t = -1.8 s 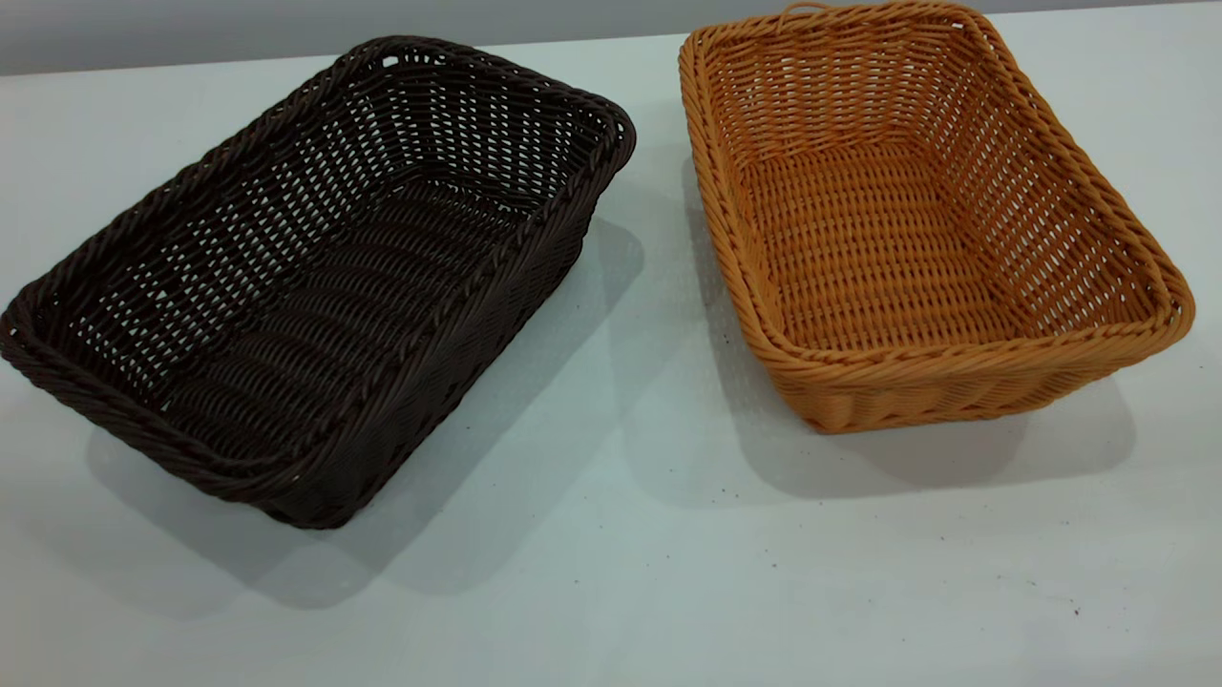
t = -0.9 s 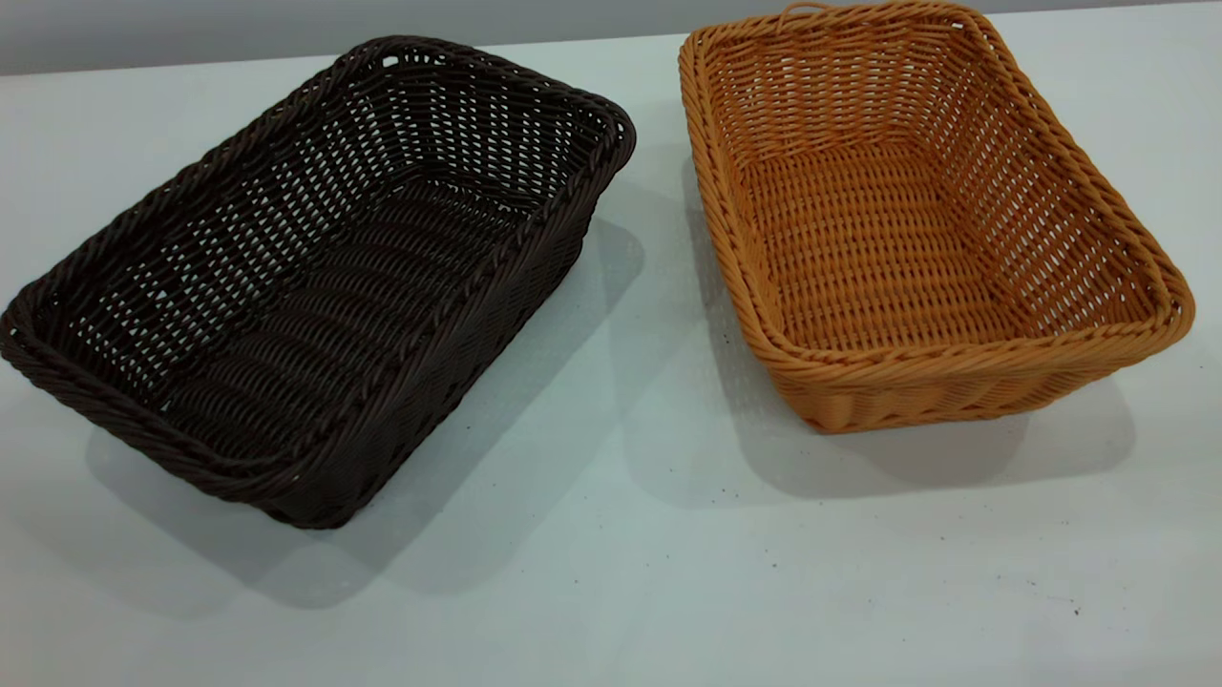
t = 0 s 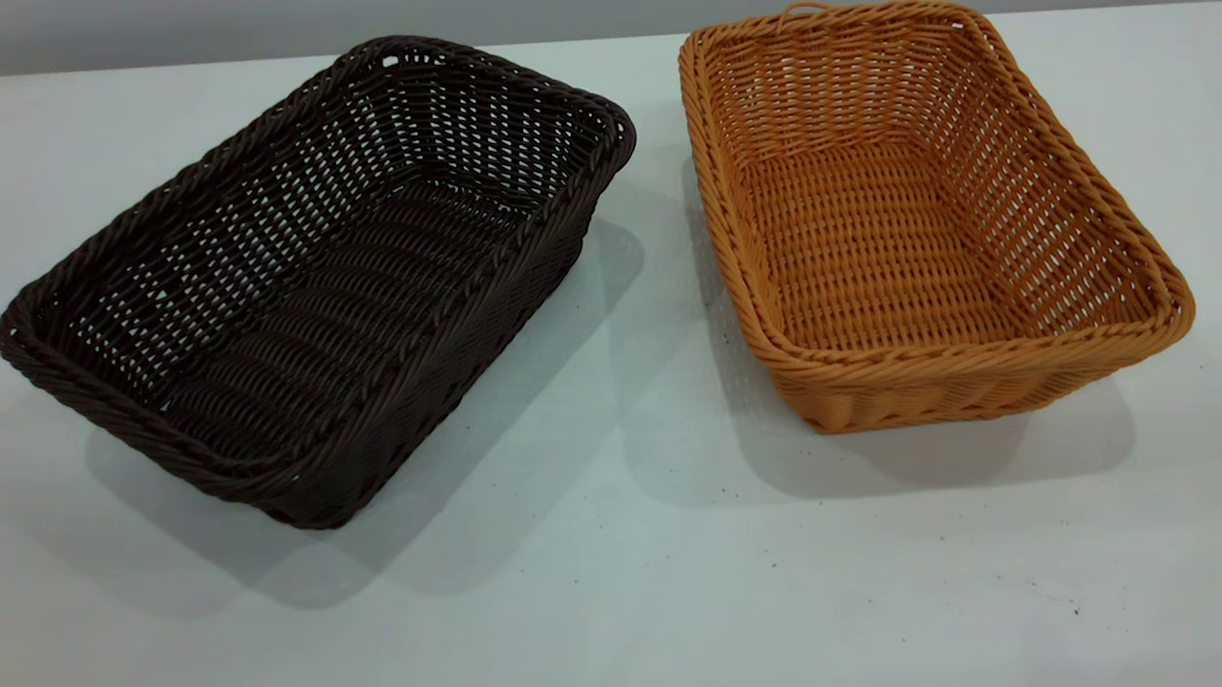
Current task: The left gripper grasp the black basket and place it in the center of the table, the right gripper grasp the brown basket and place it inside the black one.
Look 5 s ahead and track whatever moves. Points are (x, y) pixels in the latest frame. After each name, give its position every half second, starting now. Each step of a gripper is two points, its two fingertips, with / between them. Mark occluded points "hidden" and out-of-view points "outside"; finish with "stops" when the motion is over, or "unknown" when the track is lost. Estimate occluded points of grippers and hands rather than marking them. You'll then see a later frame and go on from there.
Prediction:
right gripper: outside outside outside outside (1123, 10)/(1203, 193) (1017, 149)/(1093, 301) (943, 267)/(1015, 394) (936, 292)/(1002, 413) (915, 289)/(970, 407) (894, 285)/(938, 401) (919, 299)/(953, 399)

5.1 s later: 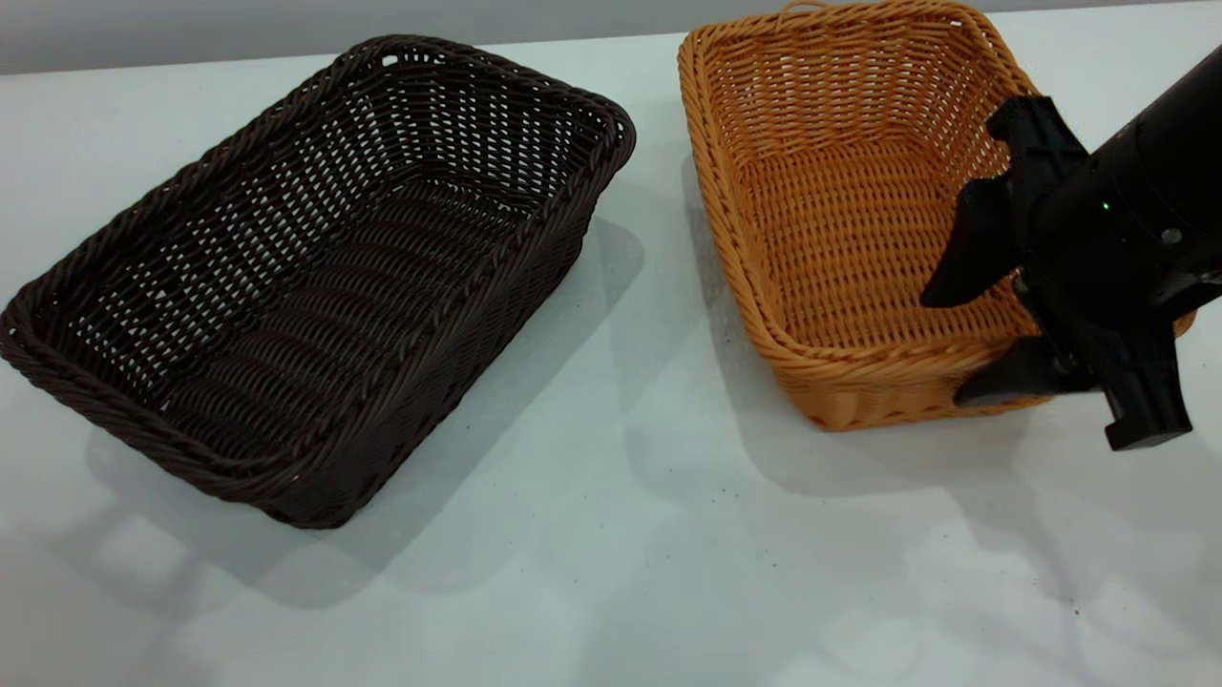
brown wicker basket: (922, 216) (920, 213) (913, 202) (902, 193) (936, 57) (991, 2) (996, 0) (993, 0) stops
left gripper: outside outside outside outside outside outside (407, 286)/(382, 200) (441, 319)/(397, 242) (452, 346)/(405, 272) (458, 371)/(410, 304) (458, 353)/(410, 288)
right gripper: (924, 302)/(957, 399) (931, 324)/(960, 413) (959, 311)/(957, 380) (962, 287)/(951, 354) (1046, 143)/(1031, 202) outside outside outside outside outside outside

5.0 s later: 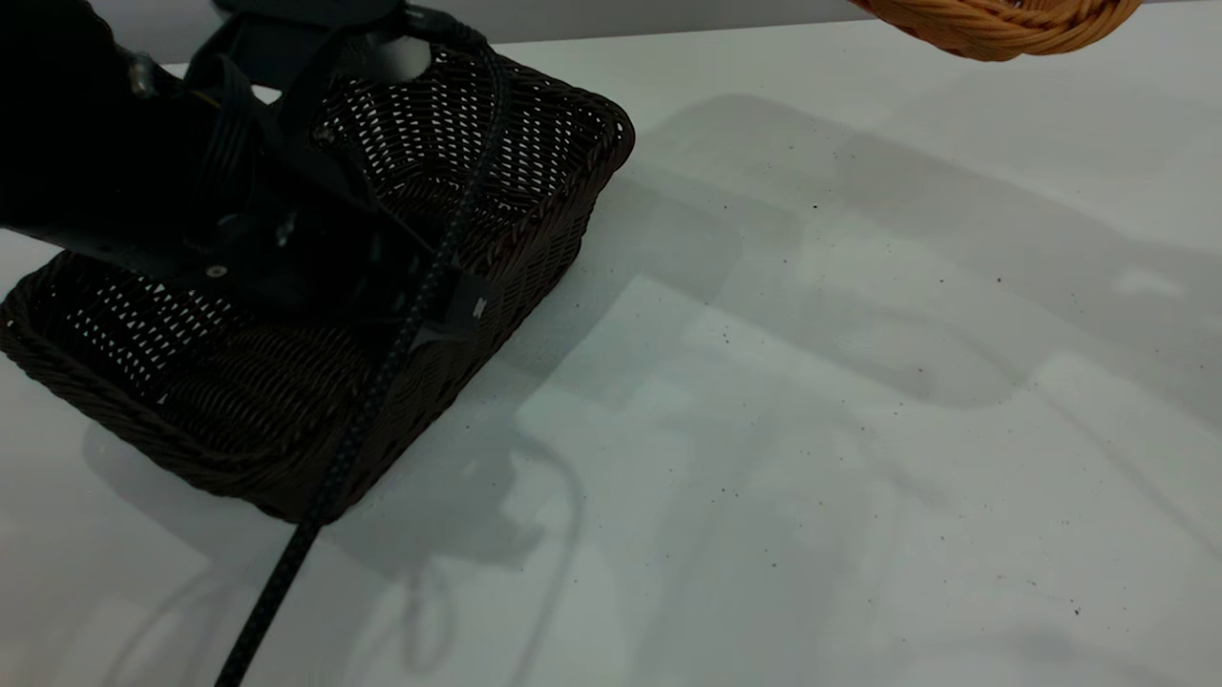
black wicker basket: (325, 275) (326, 275) (367, 283) (409, 291) (454, 319) (499, 346) (522, 362) stops
brown wicker basket: (985, 0) (980, 0) (953, 2) (925, 4) (907, 4) (888, 4) (844, 5) (772, 7) (701, 9) (497, 72) (424, 210)
left gripper: (458, 351)/(410, 286) (474, 345)/(421, 288) (477, 389)/(436, 336) (481, 433)/(451, 383) (489, 478)/(463, 427) (496, 523)/(475, 470) (500, 546)/(481, 492) outside outside outside outside
right gripper: outside outside outside outside outside outside outside outside outside (853, 22)/(922, 10) (735, 193)/(812, 164)

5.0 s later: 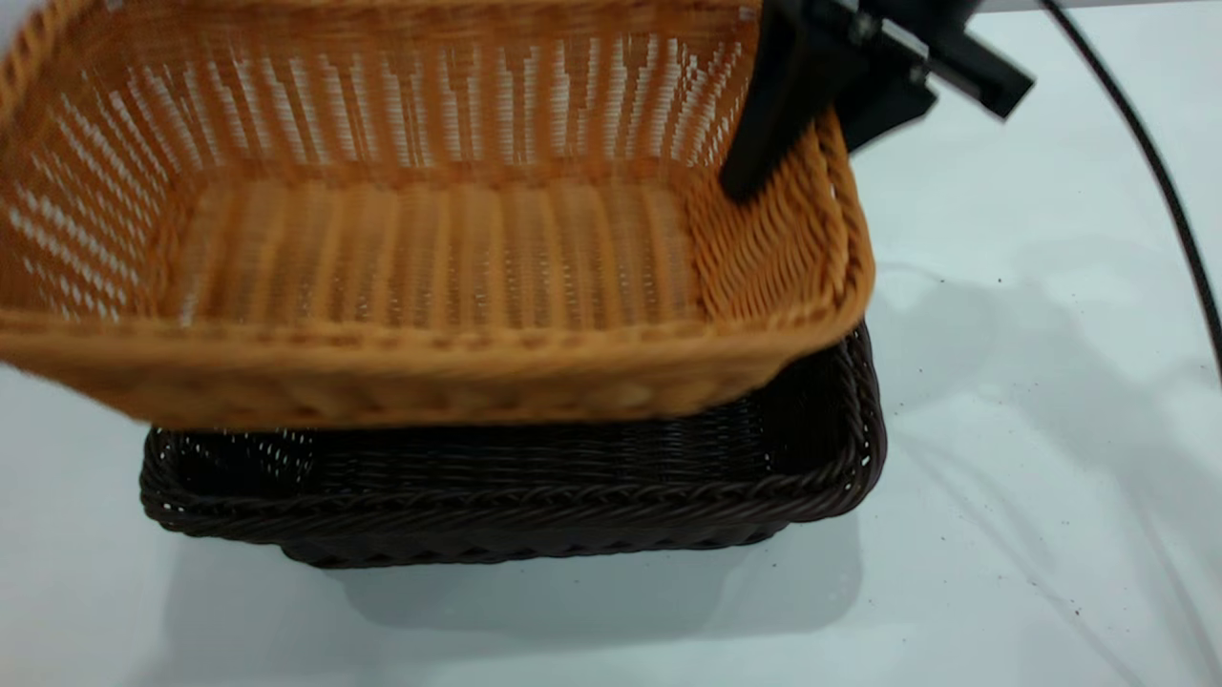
brown wicker basket: (424, 210) (463, 273) (484, 277) (499, 289) (505, 303) stops
right gripper: (735, 193)/(812, 164) (772, 242)/(844, 210) (783, 242)/(853, 210) (788, 254)/(856, 222) (769, 259)/(871, 240) (791, 166)/(916, 172) (831, 82)/(945, 99) outside outside outside outside

